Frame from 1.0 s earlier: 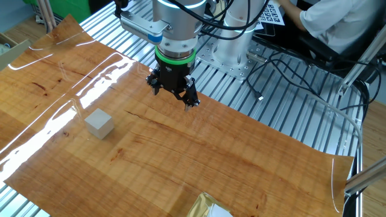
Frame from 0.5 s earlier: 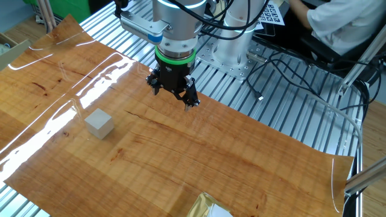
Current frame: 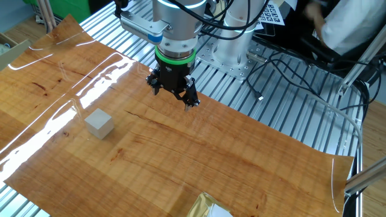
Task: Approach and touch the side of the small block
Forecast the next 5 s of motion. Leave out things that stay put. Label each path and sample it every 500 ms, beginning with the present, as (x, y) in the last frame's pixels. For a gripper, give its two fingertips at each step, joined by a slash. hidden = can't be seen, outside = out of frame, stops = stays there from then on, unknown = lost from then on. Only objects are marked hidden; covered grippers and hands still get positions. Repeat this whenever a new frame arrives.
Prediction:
gripper: (187, 108)/(157, 92) (185, 109)/(159, 96) (179, 108)/(166, 102) (173, 110)/(172, 110) (170, 119)/(170, 119) (160, 128)/(160, 128) (144, 129)/(144, 129) (132, 129)/(132, 129) (124, 130)/(124, 130) (117, 128)/(117, 128) (116, 128)/(116, 128)

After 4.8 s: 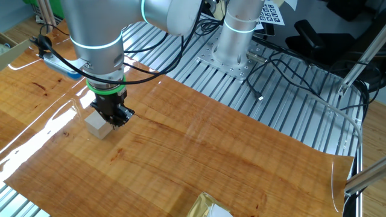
gripper: (116, 128)/(116, 128) (116, 127)/(116, 127) (116, 128)/(116, 128) (116, 127)/(116, 127) (116, 128)/(116, 128) (114, 127)/(114, 127) (111, 127)/(111, 127) (106, 126)/(106, 126) (113, 128)/(113, 128) (135, 122)/(135, 122) (142, 116)/(142, 116)

